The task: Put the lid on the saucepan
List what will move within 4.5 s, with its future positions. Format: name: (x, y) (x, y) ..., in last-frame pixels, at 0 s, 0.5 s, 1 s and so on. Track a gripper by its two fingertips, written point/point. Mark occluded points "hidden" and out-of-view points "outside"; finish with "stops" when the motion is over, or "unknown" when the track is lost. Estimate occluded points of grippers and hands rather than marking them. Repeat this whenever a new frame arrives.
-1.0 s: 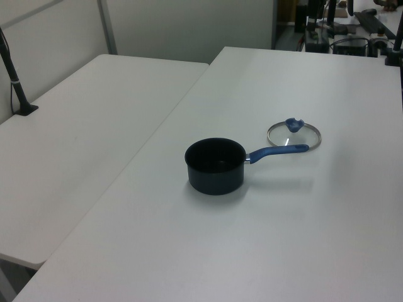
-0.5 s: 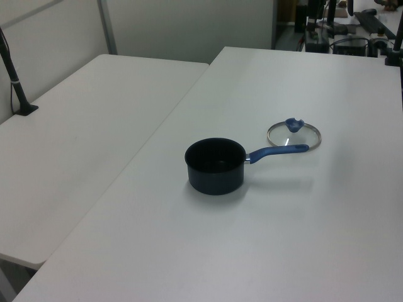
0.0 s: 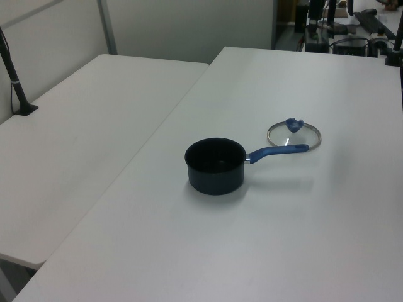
glass lid with blue knob: (294, 135) (294, 135) (294, 135) (294, 135) (288, 130) (254, 97) (220, 139) (217, 151) (219, 154) (219, 154)
gripper: (317, 21)/(313, 32) (317, 59)/(312, 72) (303, 104)/(292, 118) (299, 121)/(290, 134) (295, 121)/(288, 130) (262, 80)/(251, 86) (228, 131)/(214, 137) (225, 138)/(211, 145) (227, 127)/(205, 136) (281, 46)/(260, 55)

